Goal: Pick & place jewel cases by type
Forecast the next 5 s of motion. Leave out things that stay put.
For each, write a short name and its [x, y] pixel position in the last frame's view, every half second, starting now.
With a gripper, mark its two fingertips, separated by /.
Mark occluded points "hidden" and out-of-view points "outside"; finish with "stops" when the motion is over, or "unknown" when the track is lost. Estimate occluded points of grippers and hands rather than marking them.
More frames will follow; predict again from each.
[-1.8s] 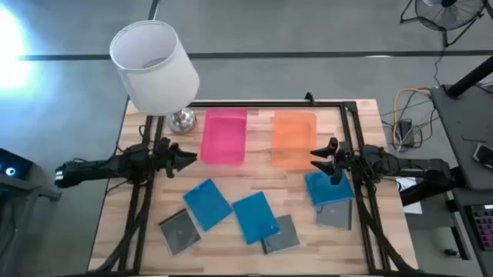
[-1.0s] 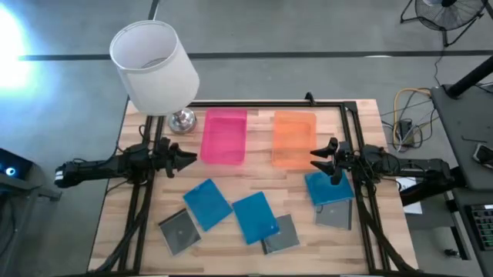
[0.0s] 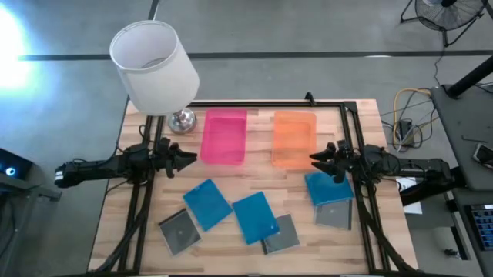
blue plastic disc case: [256, 218] [256, 218] [256, 218] [256, 218] [256, 218] [256, 218] [256, 218] [255, 218] [253, 182] [252, 146] [244, 122]
dark grey CD jewel case: [278, 235] [278, 235] [278, 235] [278, 235] [278, 235] [278, 235] [278, 235] [278, 235] [282, 234] [285, 232] [288, 232]
robot's left gripper: [198, 157]/[198, 160] [198, 157]/[198, 160] [198, 157]/[198, 160] [196, 149]/[196, 150] [200, 152]/[199, 152] [219, 195]/[221, 199] [232, 229]/[235, 233] [242, 233]/[244, 237] [246, 227]/[248, 231] [236, 212]/[239, 216] [220, 175]/[224, 177]
robot's right gripper: [311, 163]/[309, 157] [303, 173]/[303, 167] [288, 187]/[294, 184] [281, 193]/[288, 193] [278, 202]/[287, 199] [269, 211]/[277, 208] [269, 215]/[276, 211] [264, 219]/[272, 216] [265, 216]/[270, 214] [266, 178]/[267, 178] [251, 120]/[252, 121]

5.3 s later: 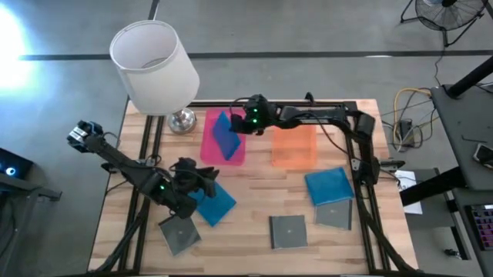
robot's left gripper: [214, 168]/[218, 170] [195, 170]/[199, 172] [191, 172]/[195, 174] [194, 178]/[198, 180] [198, 183]/[201, 184] [198, 183]/[201, 184] [200, 182]/[203, 183] [213, 184]/[216, 187] [200, 212]/[203, 216] [193, 221]/[196, 225] [194, 219]/[198, 222]
robot's right gripper: [229, 130]/[232, 130] [244, 143]/[252, 140] [254, 165]/[261, 158] [256, 191]/[262, 184] [256, 193]/[263, 186] [258, 196]/[264, 189] [254, 196]/[260, 189] [241, 200]/[247, 195] [234, 203]/[240, 199] [228, 205]/[234, 201] [222, 211]/[227, 207]

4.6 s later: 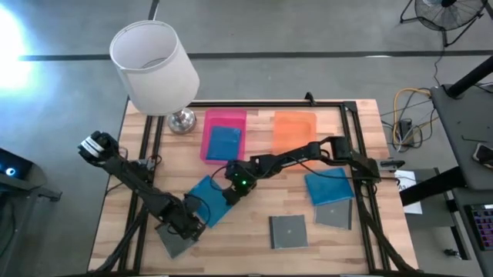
blue plastic disc case: [210, 202] [207, 202] [203, 202] [201, 203] [199, 202] [198, 202] [199, 200] [200, 193] [197, 186] [198, 194] [200, 203]
robot's left gripper: [193, 221]/[197, 225] [194, 219]/[198, 222] [194, 218]/[198, 222] [194, 219]/[198, 222] [195, 217]/[199, 220] [195, 217]/[199, 220] [197, 217]/[200, 220] [198, 218]/[202, 221] [195, 211]/[199, 214] [195, 188]/[199, 190] [197, 212]/[201, 214]
robot's right gripper: [229, 206]/[234, 201] [222, 212]/[226, 207] [219, 212]/[223, 207] [215, 216]/[214, 211] [214, 216]/[215, 211] [211, 217]/[213, 212] [214, 212]/[218, 207] [215, 208]/[220, 204] [220, 193]/[227, 190] [225, 186]/[232, 181] [227, 184]/[233, 179]

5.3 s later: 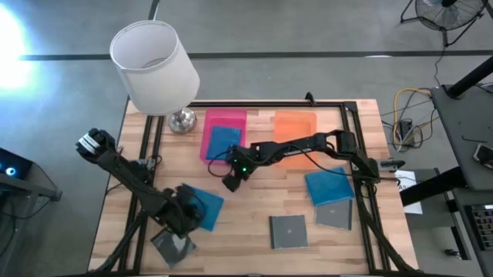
blue plastic disc case: [201, 208] [200, 208] [209, 211] [215, 212] [220, 217] [229, 205] [200, 196] [200, 196] [207, 196] [213, 197] [213, 198]
robot's left gripper: [191, 206]/[195, 208] [168, 210]/[174, 210] [180, 212]/[185, 212] [195, 216]/[200, 217] [204, 230]/[209, 231] [207, 205]/[212, 206] [197, 211]/[202, 211] [182, 207]/[188, 207] [192, 207]/[197, 206] [200, 205]/[205, 205] [200, 205]/[205, 205]
robot's right gripper: [227, 187]/[232, 182] [229, 204]/[233, 198] [234, 212]/[239, 206] [233, 197]/[239, 191] [233, 199]/[237, 192] [240, 209]/[243, 204] [236, 197]/[241, 192] [228, 202]/[232, 198] [227, 199]/[233, 196] [224, 201]/[230, 198] [222, 201]/[226, 197]

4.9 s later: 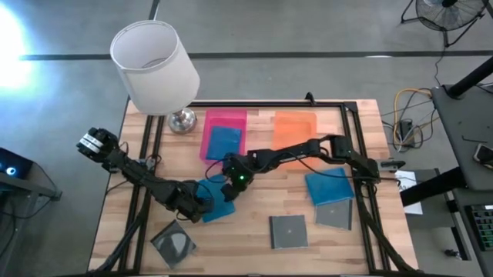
blue plastic disc case: [213, 198] [212, 197] [221, 198] [229, 199] [236, 200] [235, 201] [228, 199] [230, 199] [228, 162] [226, 142] [225, 141]
robot's left gripper: [199, 205]/[204, 206] [200, 205]/[205, 205] [203, 203]/[208, 204] [204, 203]/[209, 204] [215, 201]/[220, 202] [213, 203]/[218, 204] [213, 200]/[218, 200] [215, 196]/[220, 196] [204, 191]/[208, 193] [197, 178]/[201, 179] [196, 179]/[200, 180]
robot's right gripper: [223, 202]/[228, 198] [219, 205]/[224, 201] [215, 207]/[217, 203] [247, 188]/[253, 182] [248, 193]/[255, 189] [244, 202]/[249, 196] [228, 202]/[231, 196] [237, 199]/[238, 198] [238, 185]/[239, 185] [235, 132]/[236, 132] [234, 136]/[240, 135]

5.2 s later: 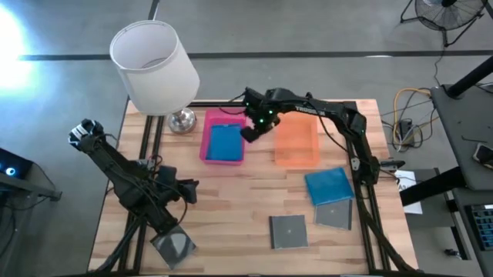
dark grey CD jewel case: [173, 245] [173, 245] [173, 245] [173, 245] [180, 235] [190, 218] [193, 215] [192, 215] [192, 215] [197, 215] [203, 217]
robot's left gripper: [194, 181]/[198, 182] [174, 199]/[179, 201] [173, 229]/[177, 232] [184, 235]/[186, 240] [199, 208]/[201, 213] [178, 196]/[182, 199] [176, 200]/[180, 202] [174, 203]/[174, 203] [168, 212]/[168, 212] [178, 214]/[178, 214] [185, 217]/[185, 217]
robot's right gripper: [249, 144]/[256, 140] [255, 191]/[255, 182] [255, 197]/[255, 189] [253, 197]/[253, 190] [253, 197]/[253, 189] [235, 203]/[239, 197] [240, 207]/[244, 200] [241, 213]/[242, 213] [224, 217]/[224, 217] stops

